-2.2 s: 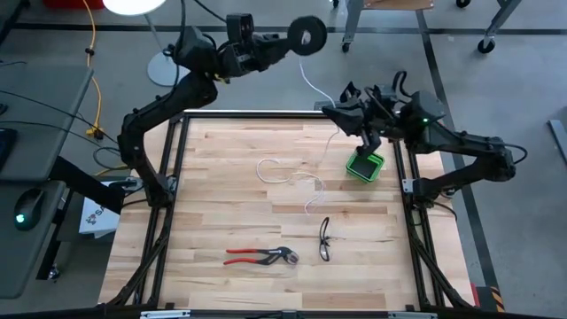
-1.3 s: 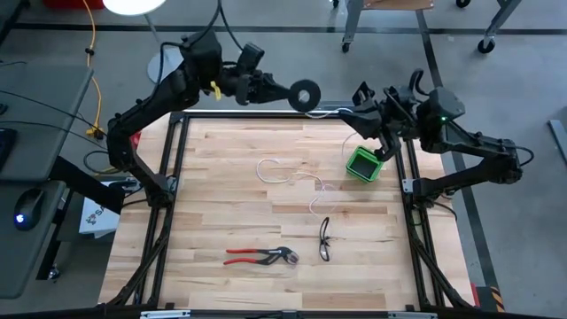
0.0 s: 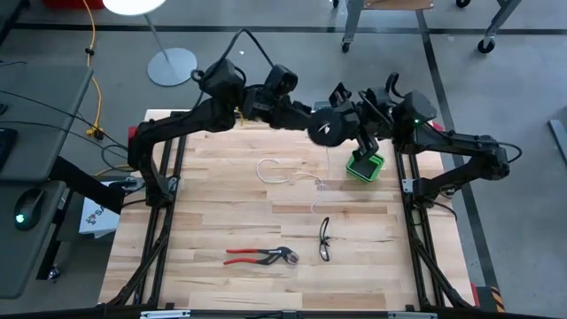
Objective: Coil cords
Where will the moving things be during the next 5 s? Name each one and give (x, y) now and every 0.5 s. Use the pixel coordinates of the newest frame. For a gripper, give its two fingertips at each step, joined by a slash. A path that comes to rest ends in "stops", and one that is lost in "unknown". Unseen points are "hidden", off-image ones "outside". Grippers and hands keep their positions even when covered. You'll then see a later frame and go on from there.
black spool: (326, 128) (330, 85) (322, 48) (311, 39) (295, 69) (294, 108) (317, 149) (319, 121) (315, 77) (311, 32) (298, 29)
white cord: (305, 168) (305, 166) (305, 157) (305, 152) (306, 155) (307, 158) (310, 159) (308, 155) (306, 150) (303, 144) (304, 141)
robot's left gripper: (316, 124)/(316, 124) (316, 88)/(316, 88) (311, 50)/(311, 50) (300, 38)/(300, 38) (285, 74)/(285, 74) (277, 108)/(277, 108) (306, 150)/(306, 150) (323, 138)/(323, 138) (315, 105)/(315, 105) (300, 42)/(300, 42) (298, 19)/(298, 19)
robot's right gripper: (318, 114)/(318, 114) (317, 110)/(317, 110) (315, 111)/(315, 111) (319, 121)/(319, 121) (324, 119)/(324, 119) (326, 109)/(326, 109) (329, 113)/(329, 113) (329, 122)/(329, 122) (338, 111)/(338, 111) (311, 112)/(311, 112) (320, 119)/(320, 119)

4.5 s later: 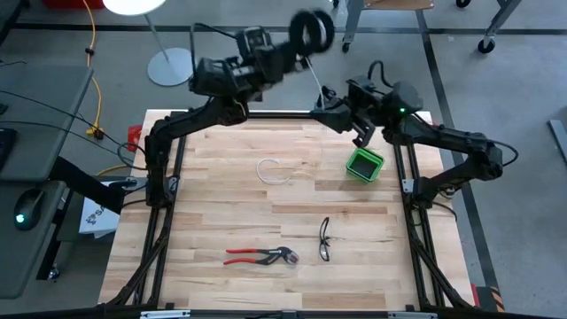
black spool: (311, 32) (298, 29) (284, 26) (264, 76) (257, 128) (274, 116) (282, 90) (278, 67) (276, 58) (301, 99) (304, 100)
white cord: (303, 144) (304, 141) (305, 137) (301, 146) (296, 157) (296, 157) (290, 156) (289, 157) (289, 158) (293, 168) (293, 169)
robot's left gripper: (300, 42)/(300, 42) (298, 19)/(298, 19) (282, 33)/(282, 33) (254, 84)/(254, 84) (255, 144)/(255, 144) (264, 122)/(264, 122) (272, 93)/(272, 93) (268, 70)/(268, 70) (265, 63)/(265, 63) (289, 96)/(289, 96) (291, 100)/(291, 100)
robot's right gripper: (311, 112)/(311, 112) (320, 119)/(320, 119) (333, 117)/(333, 117) (326, 126)/(326, 126) (320, 132)/(320, 132) (320, 133)/(320, 133) (305, 133)/(301, 124) (303, 178)/(299, 167) (339, 171)/(343, 160) (287, 114)/(288, 101) (285, 140)/(283, 128)

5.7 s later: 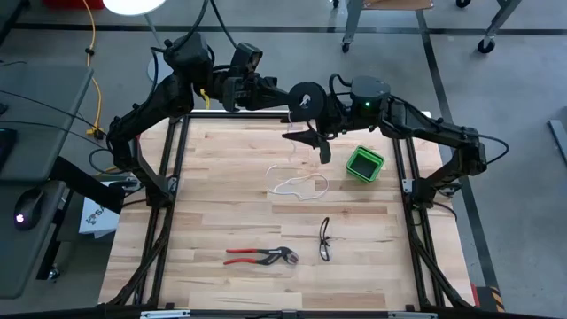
black spool: (307, 101) (306, 96) (289, 91) (274, 107) (287, 141) (311, 135) (316, 86) (296, 29) (275, 36) (278, 104) (301, 135)
white cord: (293, 170) (293, 169) (293, 167) (294, 169) (296, 173) (298, 171) (297, 161) (293, 145) (290, 147) (296, 154) (299, 160)
robot's left gripper: (295, 99)/(295, 99) (294, 94)/(294, 94) (281, 78)/(281, 78) (262, 107)/(262, 107) (277, 137)/(277, 137) (305, 134)/(305, 134) (309, 80)/(309, 80) (284, 37)/(284, 37) (264, 39)/(264, 39) (262, 101)/(262, 101) (294, 133)/(294, 133)
robot's right gripper: (283, 135)/(281, 122) (283, 134)/(282, 125) (284, 140)/(284, 140) (301, 142)/(301, 142) (300, 129)/(300, 129) (300, 125)/(300, 125) (304, 115)/(304, 111) (287, 122)/(287, 111) (296, 125)/(296, 125) (310, 113)/(310, 113) (314, 111)/(314, 111)

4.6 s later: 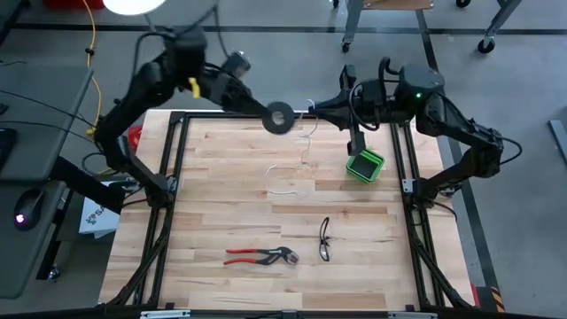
black spool: (278, 118) (307, 139) (316, 120) (319, 90) (320, 62) (312, 47) (309, 55) (279, 88) (282, 134) (285, 116) (286, 106)
white cord: (297, 156) (299, 160) (299, 159) (299, 155) (298, 151) (296, 146) (296, 149) (296, 161) (290, 170) (282, 167) (283, 164)
robot's left gripper: (269, 113)/(269, 113) (298, 135)/(298, 135) (316, 132)/(316, 132) (310, 93)/(310, 93) (302, 59)/(302, 59) (297, 50)/(297, 50) (303, 55)/(303, 55) (264, 88)/(264, 88) (280, 135)/(280, 135) (275, 110)/(275, 110) (275, 103)/(275, 103)
robot's right gripper: (310, 110)/(310, 110) (314, 113)/(314, 113) (314, 122)/(314, 122) (312, 113)/(312, 113) (309, 108)/(309, 107) (306, 120)/(303, 108) (303, 134)/(302, 133) (316, 140)/(316, 140) (315, 128)/(315, 128) (302, 148)/(300, 140) (270, 152)/(268, 135)

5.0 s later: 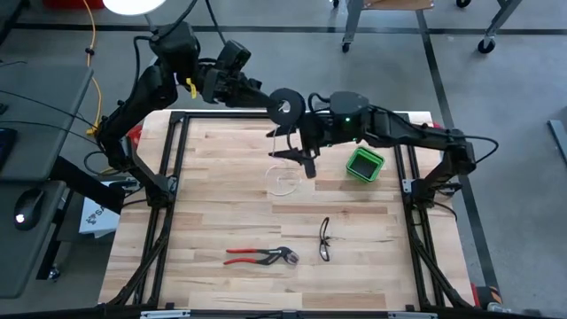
black spool: (286, 106) (286, 106) (287, 100) (282, 90) (277, 102) (287, 133) (317, 122) (327, 71) (311, 34) (302, 35) (309, 44)
white cord: (283, 164) (283, 164) (283, 162) (284, 160) (288, 161) (295, 163) (297, 161) (296, 151) (292, 139) (288, 136) (286, 143)
robot's left gripper: (275, 103)/(275, 103) (275, 103)/(275, 103) (276, 98)/(276, 98) (277, 92)/(277, 92) (261, 101)/(261, 101) (276, 136)/(276, 136) (310, 123)/(310, 123) (318, 63)/(318, 63) (296, 35)/(296, 35) (290, 42)/(290, 42) (296, 50)/(296, 50)
robot's right gripper: (270, 152)/(268, 135) (292, 148)/(289, 131) (274, 153)/(272, 136) (272, 148)/(272, 147) (301, 147)/(301, 147) (308, 120)/(308, 120) (307, 113)/(307, 113) (309, 105)/(309, 104) (295, 114)/(297, 100) (299, 105)/(305, 91) (289, 107)/(294, 94)

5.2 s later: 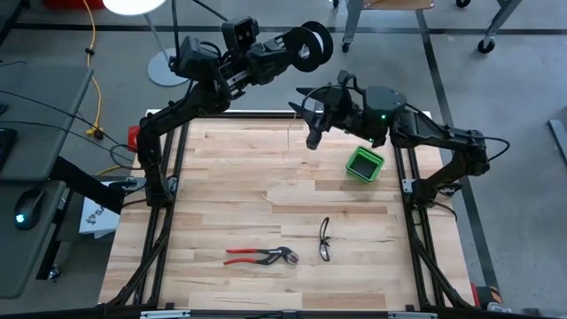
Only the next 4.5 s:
black spool: (310, 47) (310, 43) (298, 38) (285, 34) (271, 39) (257, 83) (278, 130) (311, 120) (313, 81) (316, 42)
white cord: (286, 145) (286, 147) (288, 147) (290, 146) (291, 148) (292, 155) (294, 159) (295, 163) (295, 148) (295, 133)
robot's left gripper: (296, 53)/(296, 53) (296, 49)/(296, 49) (294, 45)/(294, 45) (288, 31)/(288, 31) (261, 44)/(261, 44) (245, 84)/(245, 84) (270, 129)/(270, 129) (305, 118)/(305, 118) (315, 74)/(315, 74) (302, 47)/(302, 47)
robot's right gripper: (291, 102)/(297, 90) (290, 105)/(295, 96) (289, 107)/(292, 101) (293, 112)/(293, 112) (305, 125)/(305, 125) (312, 125)/(312, 125) (311, 118)/(311, 118) (305, 122)/(305, 122) (304, 120)/(304, 120) (295, 121)/(297, 109)

